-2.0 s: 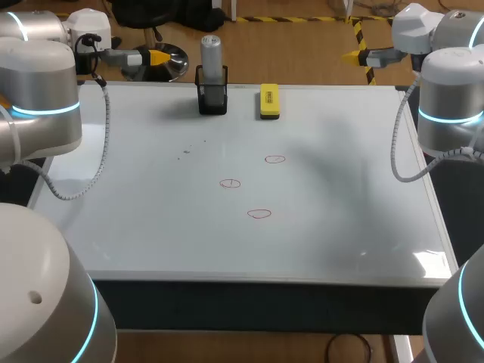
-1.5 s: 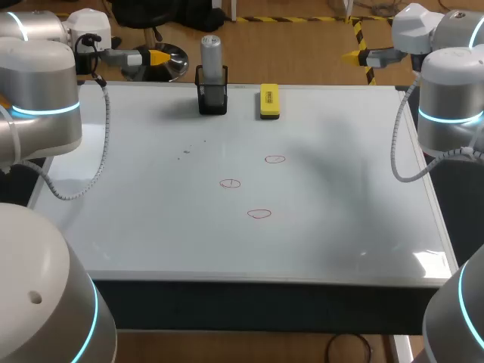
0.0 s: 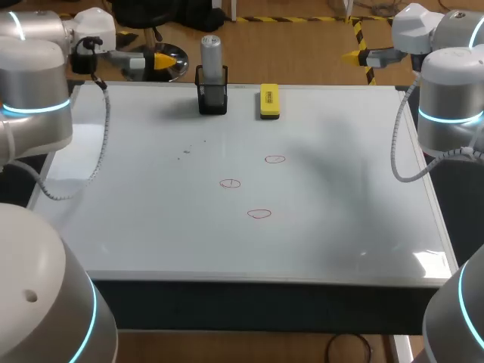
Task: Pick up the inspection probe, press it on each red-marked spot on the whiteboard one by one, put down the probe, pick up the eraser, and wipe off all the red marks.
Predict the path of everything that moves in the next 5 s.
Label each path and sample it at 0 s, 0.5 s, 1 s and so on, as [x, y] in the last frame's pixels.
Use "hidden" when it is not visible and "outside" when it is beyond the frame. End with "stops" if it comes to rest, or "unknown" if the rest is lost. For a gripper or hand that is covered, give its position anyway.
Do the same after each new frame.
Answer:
grey cylindrical inspection probe: [213, 71] [213, 71] [213, 71] [213, 71] [213, 70] [213, 69] [214, 62] [212, 53] [209, 44] [206, 36] [188, 43]
robot's left gripper: [154, 47] [175, 53] [197, 57] [213, 59] [222, 55] [221, 55] [222, 50] [221, 36] [220, 26] [218, 17] [198, 27]

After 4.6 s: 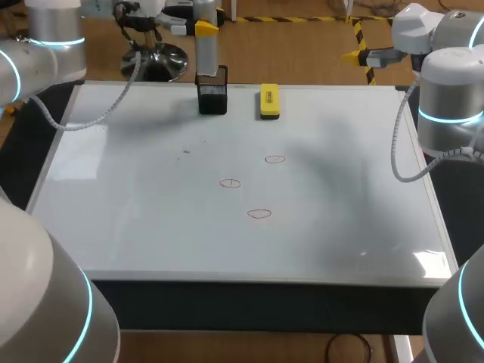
grey cylindrical inspection probe: [206, 34] [183, 46] [160, 62] [150, 71] [148, 74] [146, 77] stops
robot's left gripper: [216, 18] [193, 30] [166, 47] [153, 60] stops
robot's right gripper: [366, 40] [366, 40] [366, 40] [366, 40] [366, 40] [366, 41] [343, 34] [319, 30] [310, 41] [298, 54] [284, 63]

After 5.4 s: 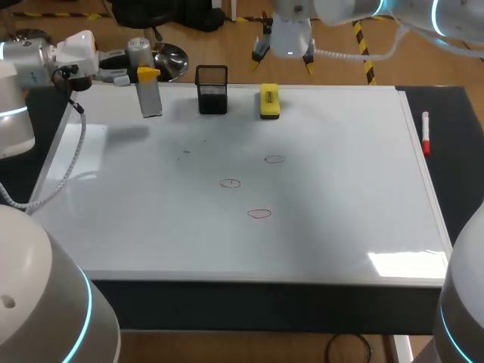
yellow whiteboard eraser: [269, 101] [269, 101] [269, 101] [269, 101] [270, 102] [273, 100] [287, 83] [302, 69] [324, 65] [344, 67] [352, 69]
robot's right gripper: [281, 72] [270, 76] [270, 86] [268, 96] [269, 100] [272, 101] [283, 79] [307, 64] [329, 62] [352, 65] [359, 67]

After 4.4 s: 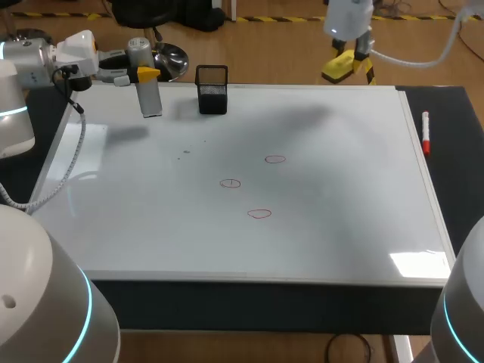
grey cylindrical inspection probe: [145, 78] [145, 78] [145, 78] [145, 78] [145, 78] [145, 78] [145, 78] [147, 78] [157, 82] [181, 106] [204, 134]
yellow whiteboard eraser: [342, 67] [352, 69] stops
robot's left gripper: [152, 61] [152, 61] [152, 61] [152, 61] [152, 61] [152, 61] [152, 61] [152, 61] [162, 64] [190, 89] [212, 117]
robot's right gripper: [348, 64] [358, 67] stops

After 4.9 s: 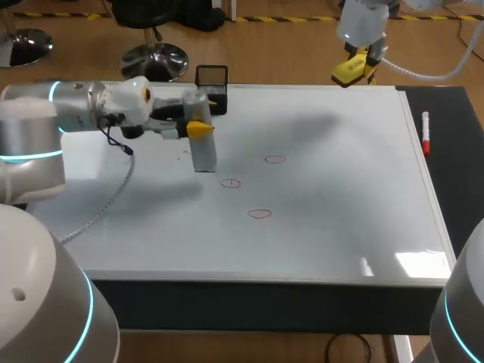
grey cylindrical inspection probe: [200, 131] [220, 145] [225, 147] [226, 147] [227, 147] [210, 129] [187, 105] [166, 87] [160, 82] stops
yellow whiteboard eraser: [352, 70] [352, 70] [352, 70] [352, 70] [352, 70] [352, 70] [352, 70] [352, 70] [352, 70] [352, 70] [344, 77]
robot's left gripper: [208, 113] [229, 129] [233, 132] [236, 133] [236, 133] [230, 119] [195, 89] [172, 67] [166, 66] stops

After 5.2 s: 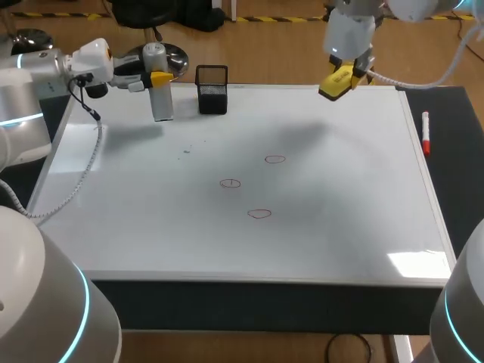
yellow whiteboard eraser: [339, 82] [315, 102] [277, 131] [240, 157] [218, 174] [212, 184] [215, 187] [225, 190] [238, 188] [248, 174] [258, 144]
robot's right gripper: [345, 79] [319, 100] [284, 127] [243, 152] [222, 170] [217, 176] [221, 181] [229, 183] [248, 183] [247, 160] [263, 138]

